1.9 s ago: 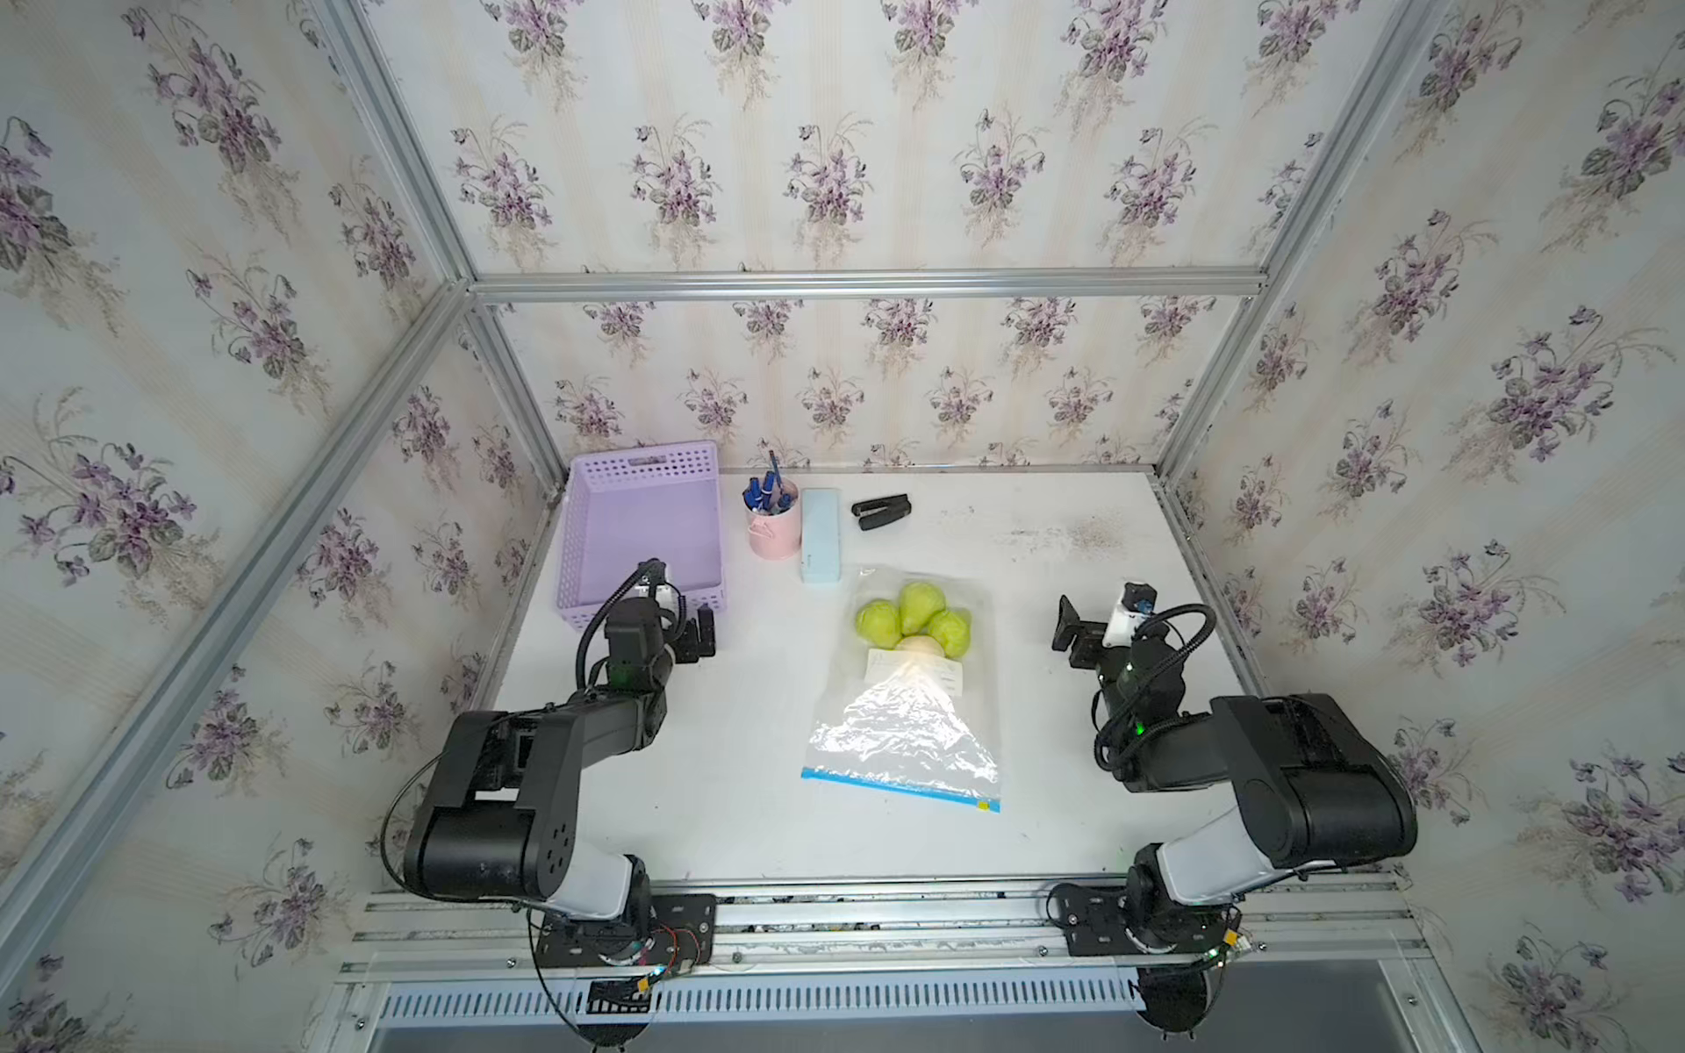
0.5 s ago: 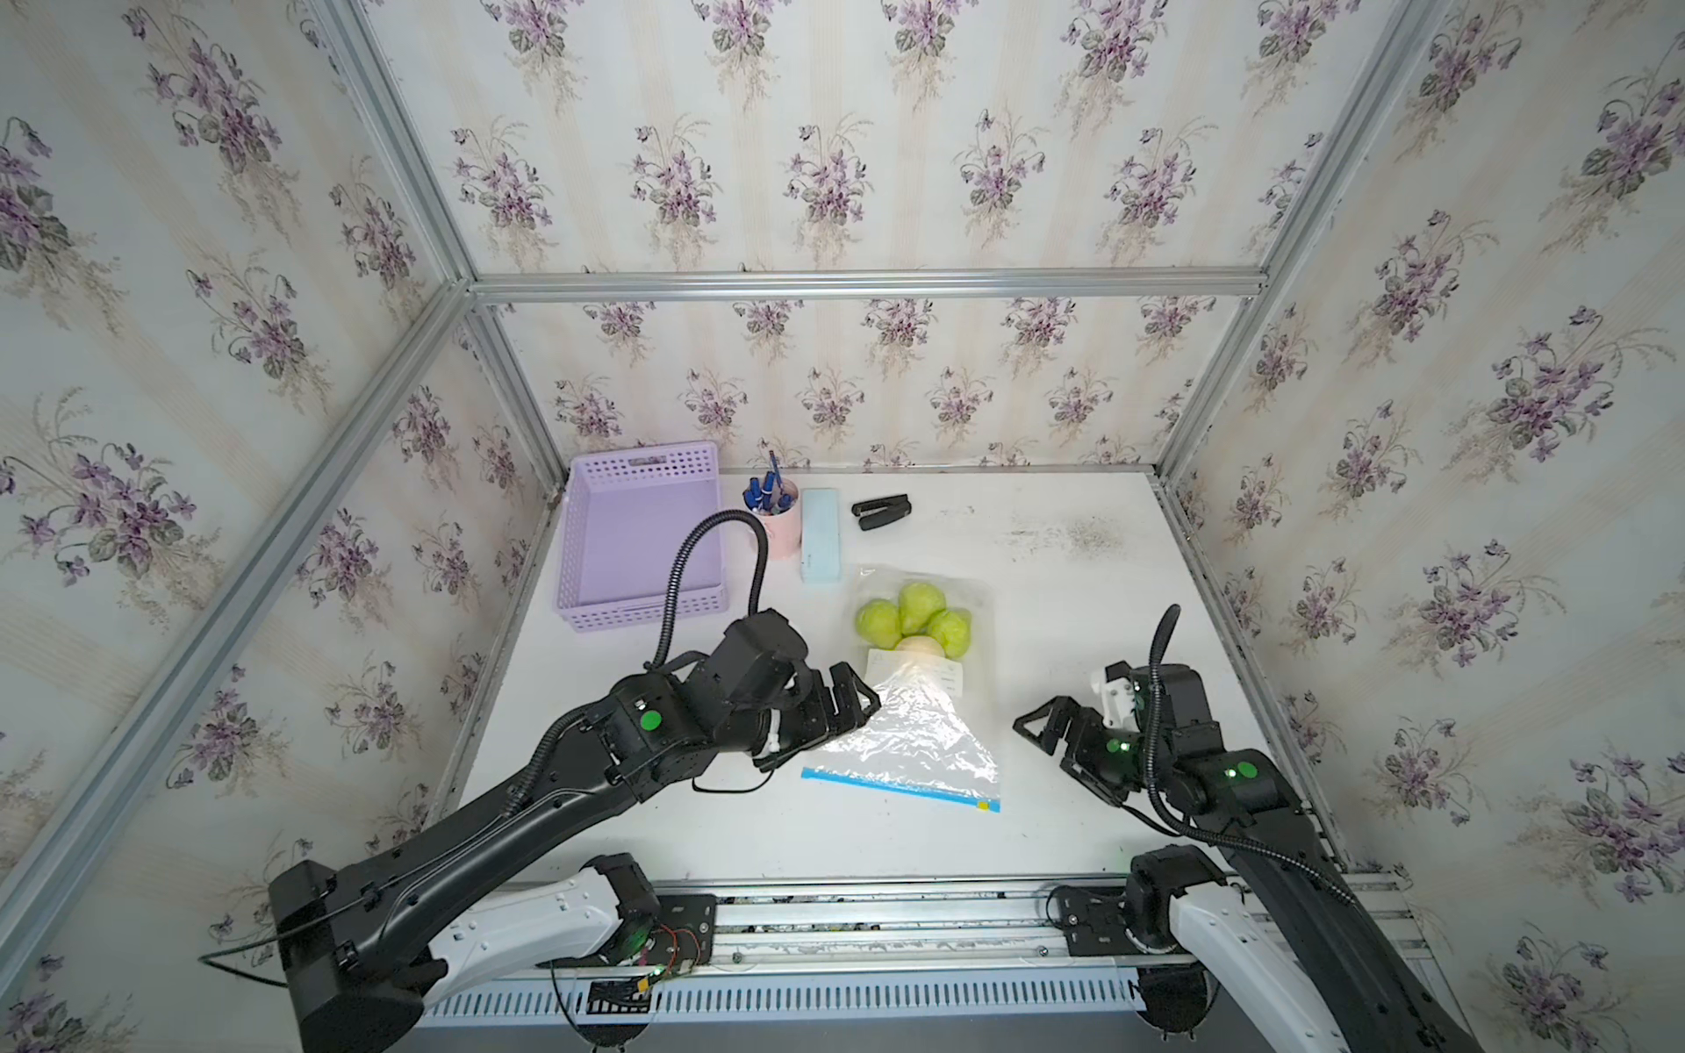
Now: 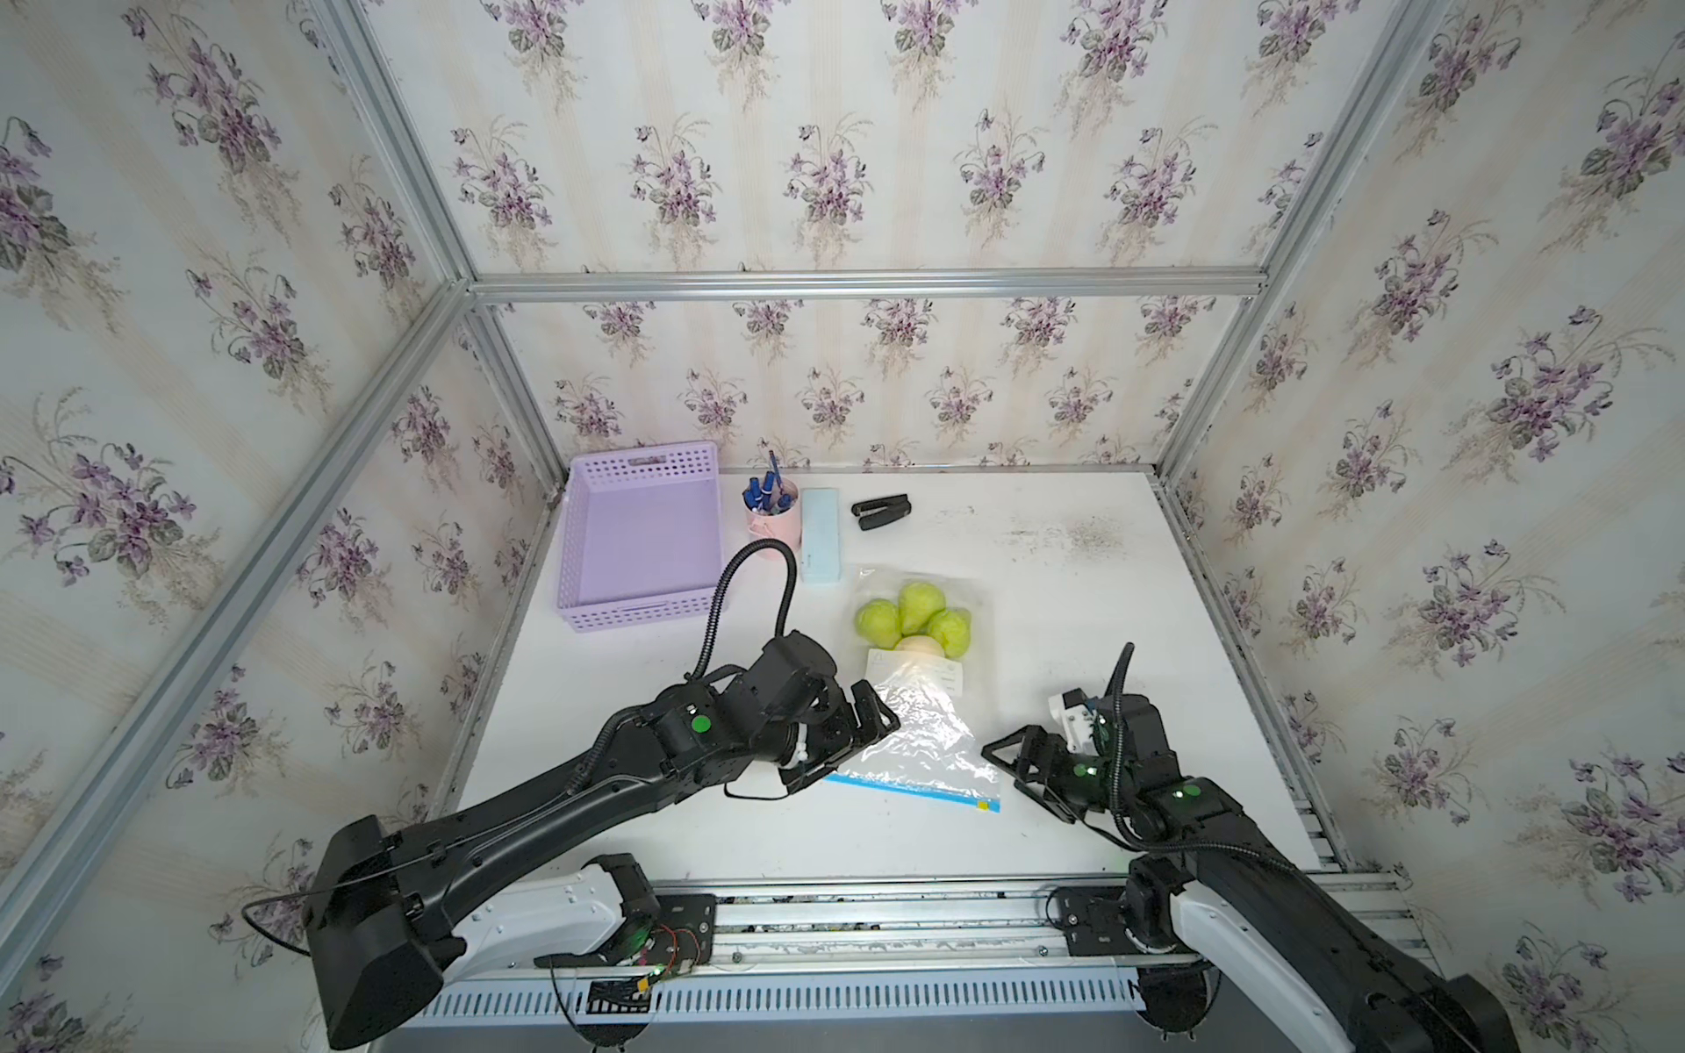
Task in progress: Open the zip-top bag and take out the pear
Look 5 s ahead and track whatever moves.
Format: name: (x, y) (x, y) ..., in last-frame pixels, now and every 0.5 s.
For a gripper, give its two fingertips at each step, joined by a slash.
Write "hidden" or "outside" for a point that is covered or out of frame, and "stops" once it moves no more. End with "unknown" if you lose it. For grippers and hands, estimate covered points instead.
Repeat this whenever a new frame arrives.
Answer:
clear zip-top bag with blue zipper: (908, 692) (903, 692) (895, 658) stops
pale yellow pear: (916, 655) (914, 655) (898, 648) (893, 644) (891, 644) (891, 648) (888, 648) (884, 648) stops
green pear: (879, 624) (877, 619) (874, 605) (881, 609) (887, 615) (890, 622) (890, 623) (890, 623) (892, 640) (895, 664) (895, 666)
green pear: (919, 605) (919, 605) (916, 595) (923, 605) (928, 616) (928, 625) (926, 629) (923, 632) (918, 651) (914, 677) (914, 679)
green pear: (948, 632) (945, 632) (937, 624) (939, 634) (940, 644) (938, 651) (934, 653) (929, 654) (918, 669) (905, 690) (903, 690)
robot's left gripper: (840, 761)/(897, 724) (835, 769)/(890, 728) (816, 782)/(871, 738) (875, 791)/(922, 725) (853, 747)/(884, 678) (865, 693)/(876, 658) (871, 753)/(898, 685) (873, 681)/(883, 641) (852, 639)/(853, 634) (868, 606)/(870, 603) (874, 611)/(875, 607)
robot's right gripper: (985, 759)/(1016, 790) (969, 774)/(981, 784) (951, 705)/(951, 705) (945, 662)/(945, 662) (934, 675)/(934, 675) (933, 675)/(933, 675) (926, 665)/(926, 665) (930, 661)/(930, 662) (923, 616)/(936, 629) (919, 708)/(945, 683) (926, 672)/(958, 646)

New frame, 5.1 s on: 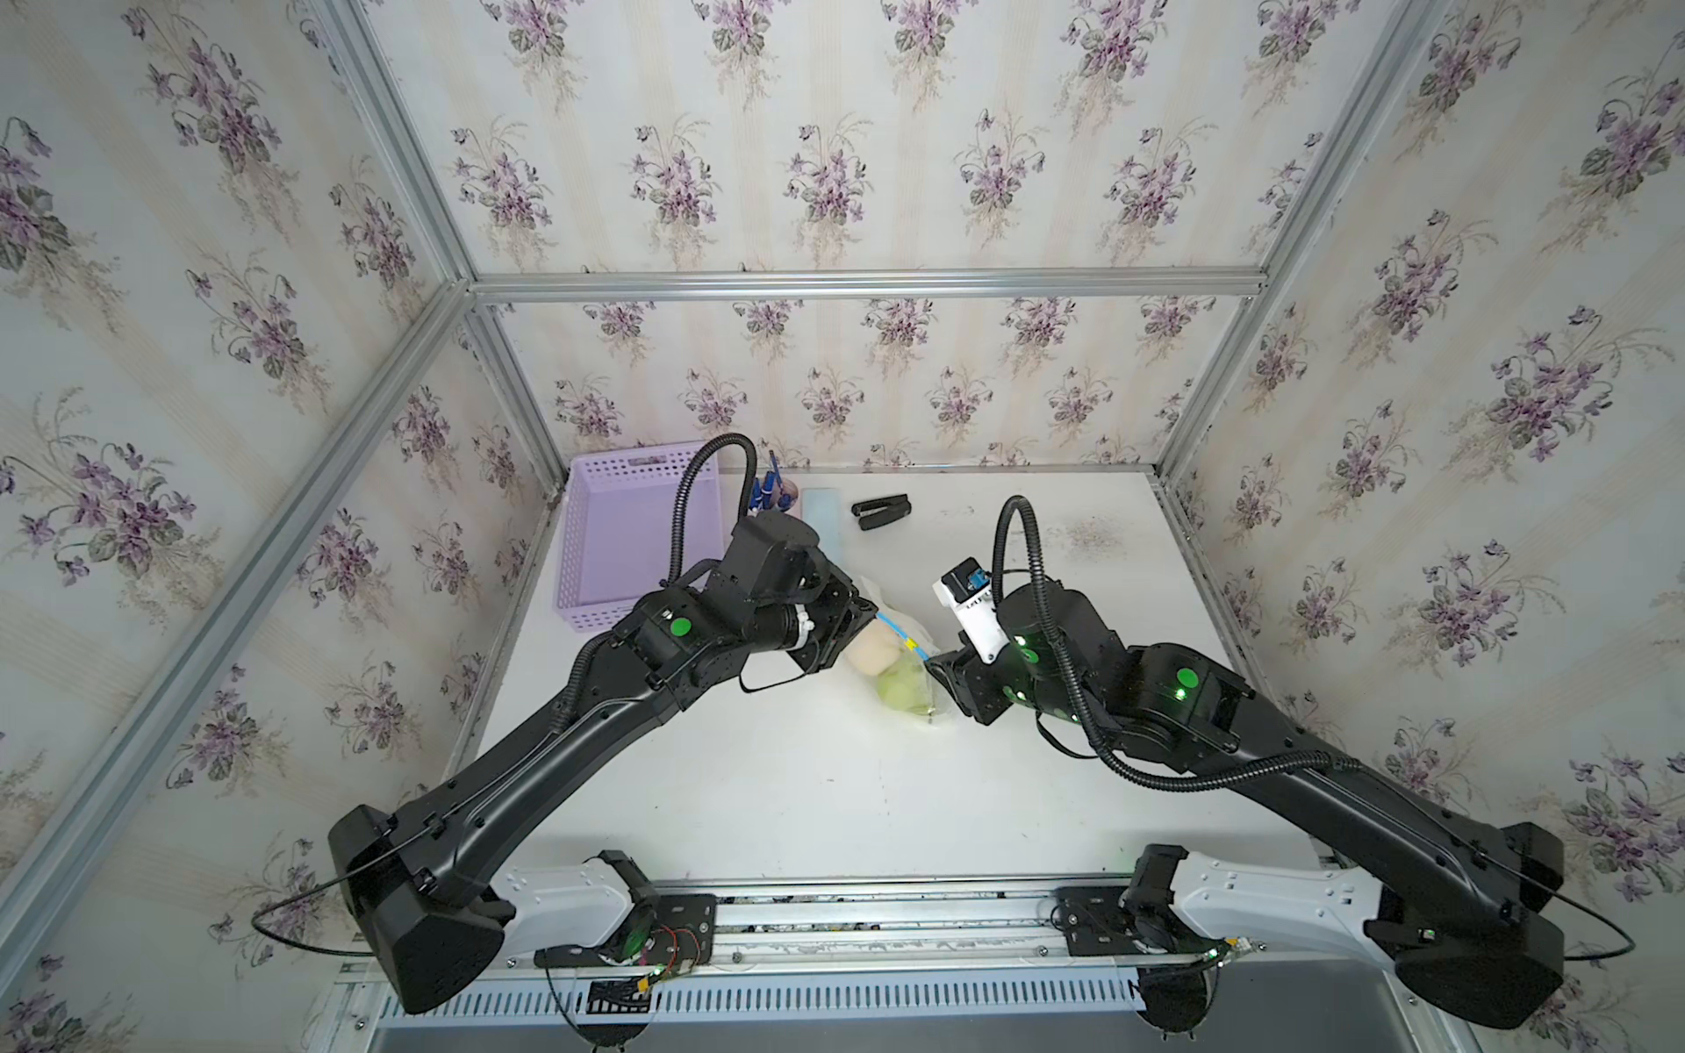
clear zip-top bag with blue zipper: (893, 650) (893, 653) (798, 724) (798, 724) (798, 724) (799, 703) (811, 672) (828, 660) (856, 677) (869, 678) (878, 679)
pale yellow pear: (871, 650) (866, 655) (821, 682) (821, 682) (821, 682) (820, 674) (829, 660) (840, 680) (843, 692) (849, 692) (857, 692)
green pear: (895, 666) (893, 666) (848, 642) (848, 642) (848, 642) (852, 638) (870, 634) (886, 655) (893, 666) stops
green pear: (903, 690) (898, 690) (877, 711) (877, 711) (877, 711) (870, 709) (872, 696) (886, 700) (894, 700) stops
robot's left gripper: (874, 610)/(876, 606) (874, 611)/(877, 607) (855, 621)/(864, 605) (715, 785)/(753, 714) (683, 775)/(709, 700) (647, 720)/(668, 646) (648, 698)/(669, 626) (683, 664)/(686, 588) (785, 690)/(816, 618) (835, 748)/(875, 676) (852, 698)/(869, 652)
robot's right gripper: (927, 662)/(958, 638) (917, 636)/(921, 633) (905, 654)/(917, 641) (868, 833)/(893, 796) (824, 842)/(842, 793) (762, 804)/(774, 760) (781, 691)/(782, 691) (852, 653)/(852, 653) (868, 649)/(868, 649) (872, 659)/(873, 659) (875, 667)/(875, 667)

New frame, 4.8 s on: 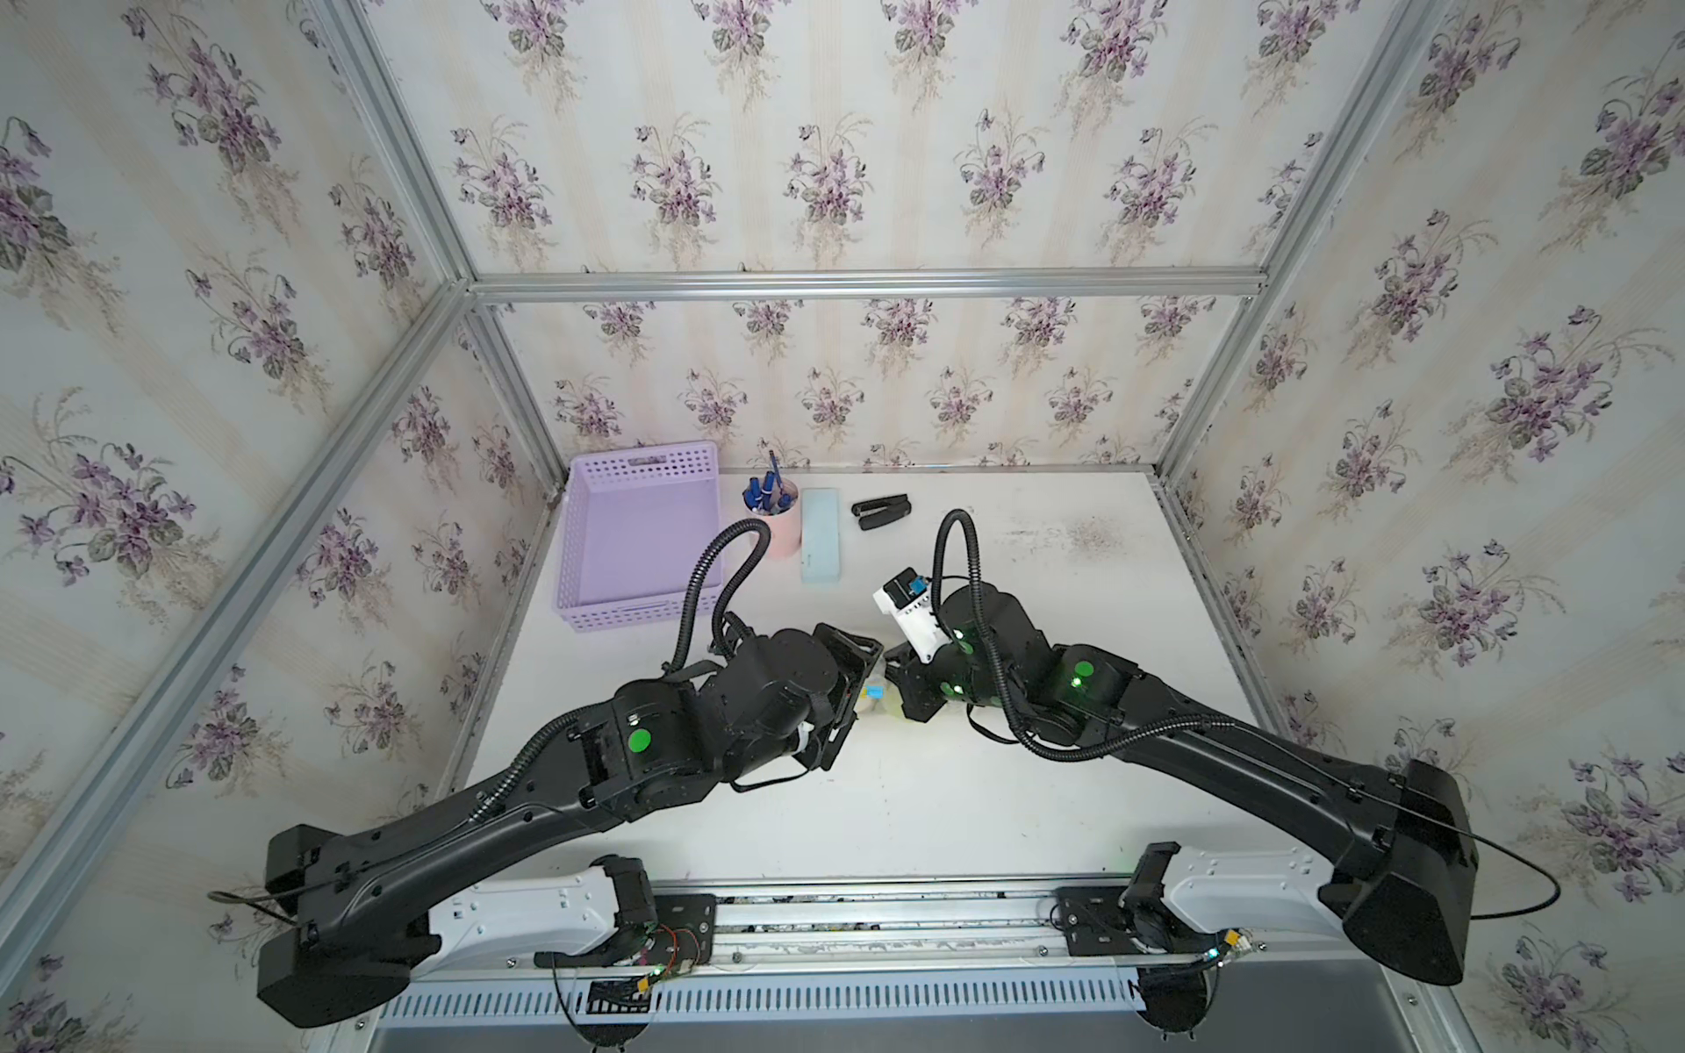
green pear: (927, 684) (927, 684) (926, 689) (925, 693) (924, 696) (924, 697) (924, 699) (924, 700) (923, 699) (922, 698) (898, 704)
robot's left gripper: (854, 708)/(879, 645) (851, 685)/(863, 652) (848, 667)/(852, 655) (839, 667)/(841, 662) (846, 661)/(848, 655) (856, 658)/(858, 653) (850, 657)/(852, 652) (850, 659)/(852, 654) (856, 655)/(858, 650) (857, 653)/(859, 648) (829, 643)/(832, 636)
robot's right gripper: (875, 663)/(875, 662) (876, 669)/(876, 669) (875, 672)/(875, 672) (862, 675)/(867, 667) (854, 718)/(865, 697) (864, 674)/(865, 673) (872, 678)/(872, 677) (862, 689)/(877, 667) (857, 679)/(872, 656) (867, 664)/(868, 663) (887, 667)/(887, 667)

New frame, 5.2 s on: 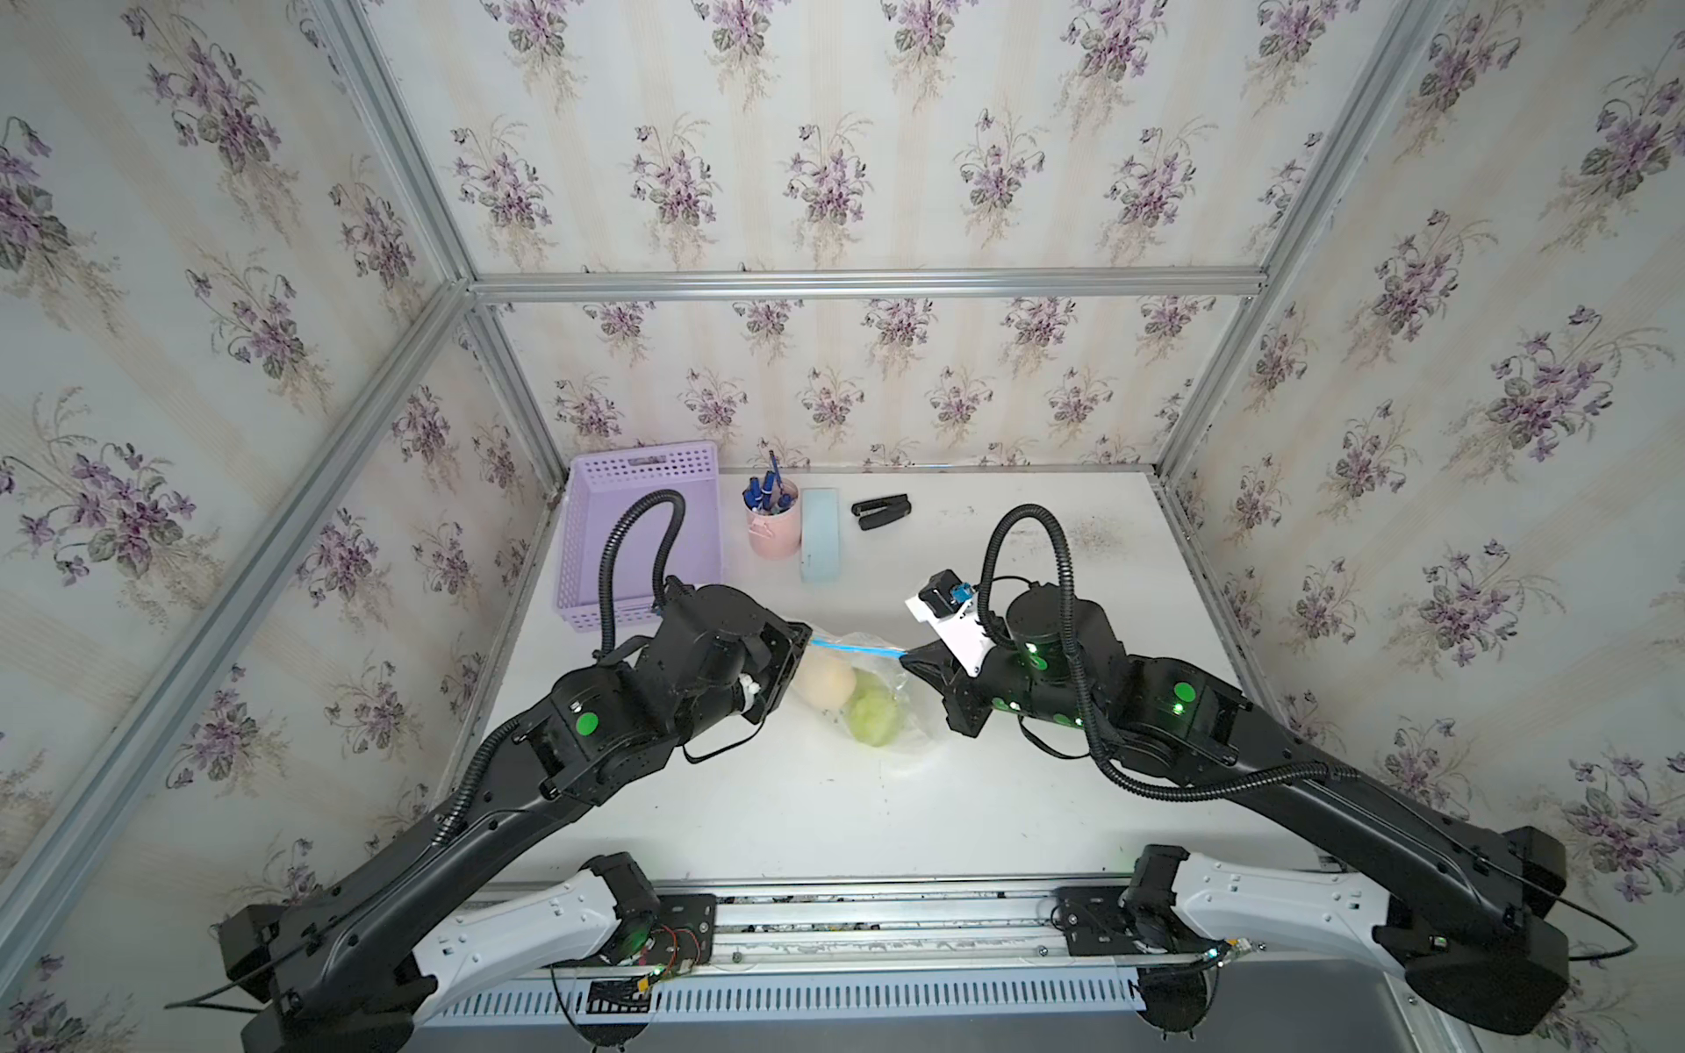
robot's left gripper: (803, 634)/(806, 627) (734, 618)/(737, 609) (811, 668)/(838, 613) (804, 659)/(823, 617) (785, 663)/(800, 634) (786, 655)/(793, 643) (783, 660)/(795, 641) (787, 659)/(800, 637) (791, 654)/(794, 648) (761, 657)/(764, 651) (710, 650)/(713, 645)

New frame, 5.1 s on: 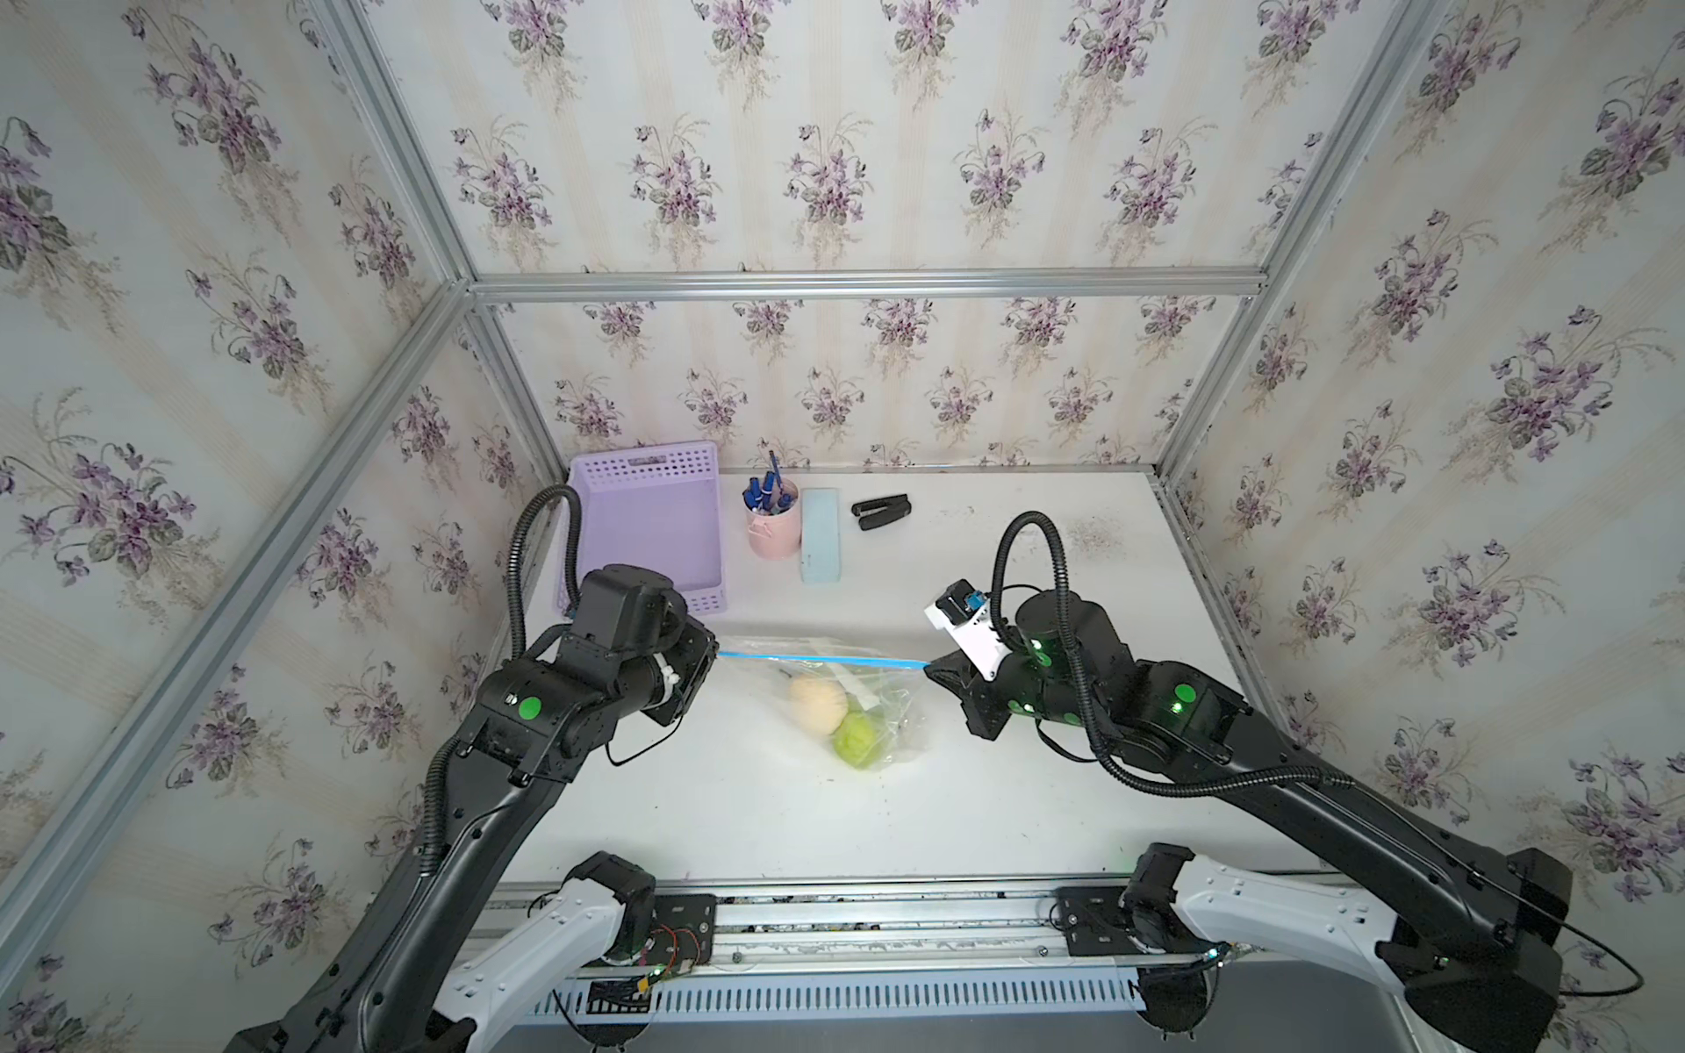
clear zip-top bag with blue zipper: (837, 698) (837, 695) (842, 695) (844, 695) (845, 695) (845, 693) (847, 642) (871, 597) (901, 608) (903, 617) (909, 627)
pale yellow pear: (819, 703) (819, 700) (824, 700) (823, 700) (821, 700) (819, 702) (830, 668) (850, 626) (895, 624) stops
green pear: (845, 713) (845, 713) (850, 708) (850, 707) (850, 706) (850, 703) (864, 680) (881, 642) (922, 640) (918, 624) (912, 603)
green pear: (864, 727) (864, 727) (871, 724) (871, 724) (871, 724) (871, 722) (881, 687) (896, 640) (943, 644) (946, 640) (949, 630)
green pear: (853, 740) (853, 740) (858, 737) (857, 738) (856, 740) (856, 740) (867, 703) (883, 663) (929, 662) stops
robot's left gripper: (710, 648)/(712, 643) (718, 637)/(721, 631) (750, 641)/(756, 631) (762, 643)/(768, 633) (762, 646)/(772, 630) (765, 641)/(776, 625) (759, 621)/(785, 575) (816, 549)/(840, 506) (850, 581)/(860, 563) (855, 611)/(859, 604) (870, 616)/(873, 609)
robot's right gripper: (930, 668)/(930, 668) (904, 676)/(920, 652) (851, 686)/(865, 662) (850, 657)/(865, 638) (848, 648)/(865, 631) (852, 640)/(858, 634) (858, 588)/(858, 588) (908, 509)/(908, 509) (894, 567)/(894, 567) (885, 598)/(885, 598) (885, 609)/(885, 609)

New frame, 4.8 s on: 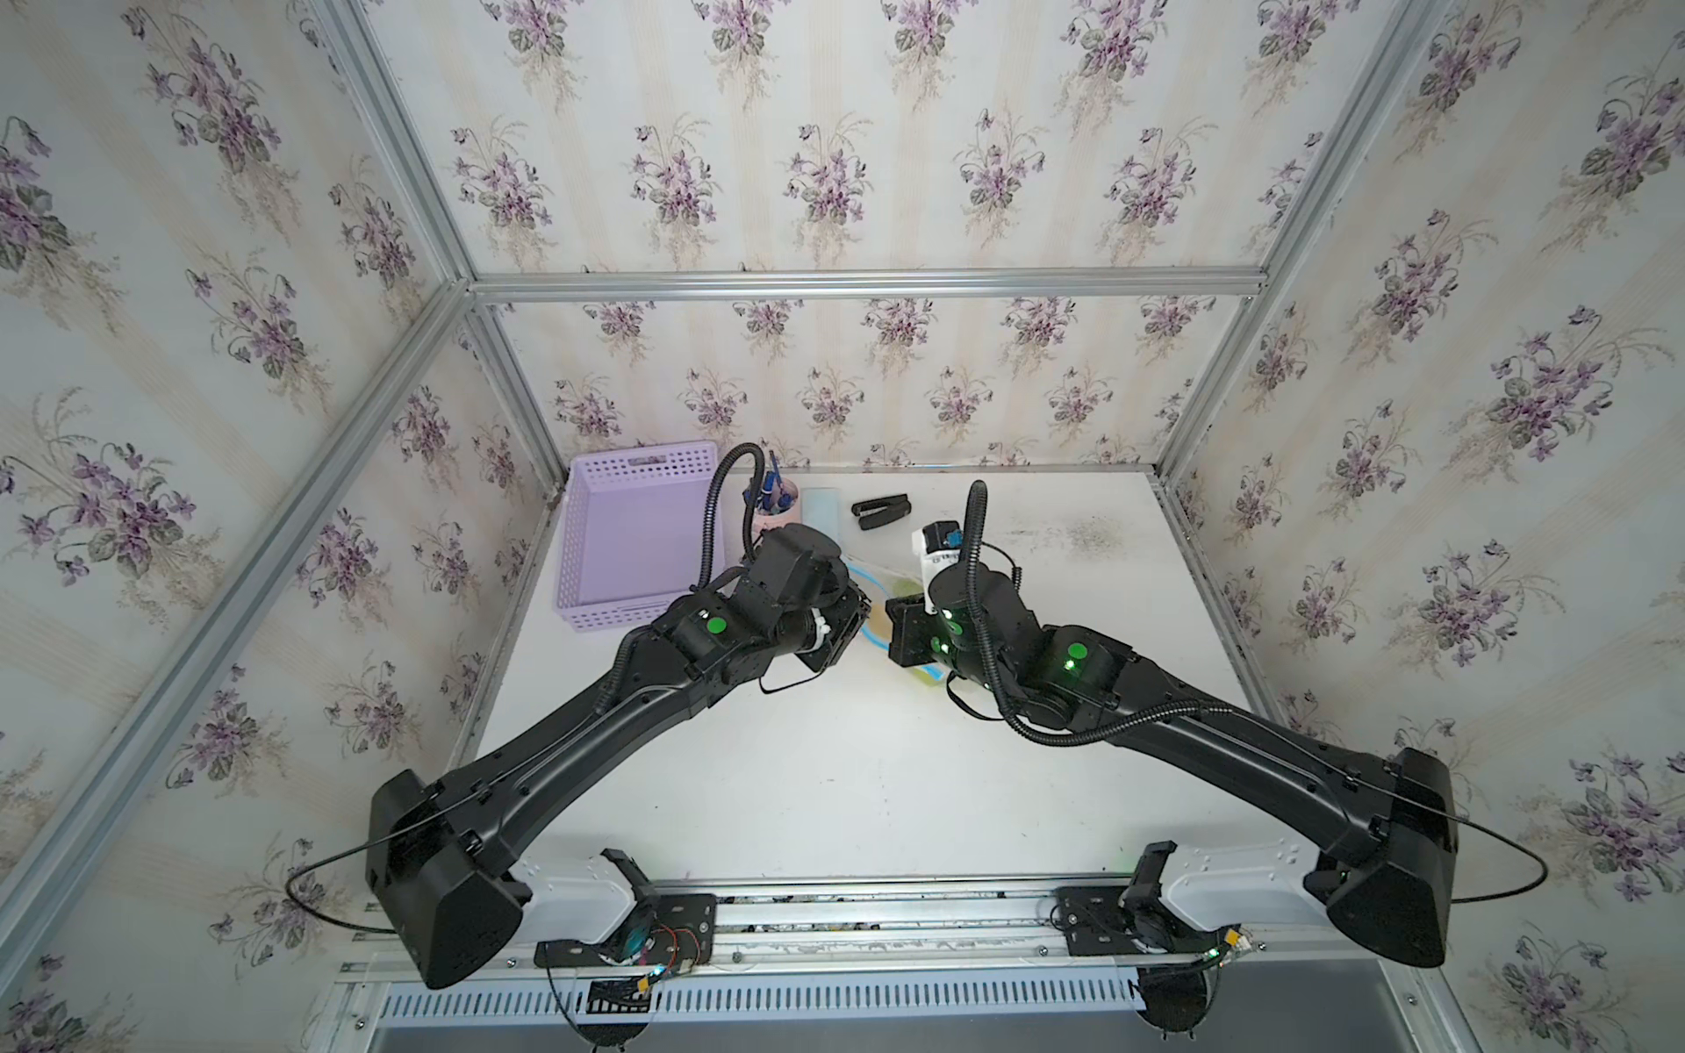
clear zip-top bag with blue zipper: (908, 621) (911, 634) (924, 631) (929, 632) (932, 640) stops
pale yellow pear: (890, 627) (893, 637) (908, 641) (917, 641) stops
green pear: (911, 603) (914, 603) (929, 601) (936, 602) (941, 609) (948, 618) stops
green pear: (948, 632) (951, 627) (964, 625) (970, 627) (976, 634) (982, 642) stops
robot's left gripper: (864, 610)/(867, 606) (860, 641)/(881, 612) (877, 658)/(911, 615) (868, 645)/(903, 600) (886, 631)/(912, 597) (898, 658)/(929, 625) (903, 653)/(942, 618) (908, 658)/(954, 620) (915, 656)/(956, 628) (917, 632)/(953, 608) (904, 638)/(941, 612)
robot's right gripper: (889, 605)/(889, 605) (888, 616)/(888, 616) (903, 618)/(903, 618) (911, 635)/(912, 635) (899, 644)/(900, 644) (904, 657)/(904, 657) (910, 663)/(910, 663) (914, 665)/(914, 665) (916, 662)/(916, 662) (914, 662)/(915, 662) (941, 656)/(942, 656)

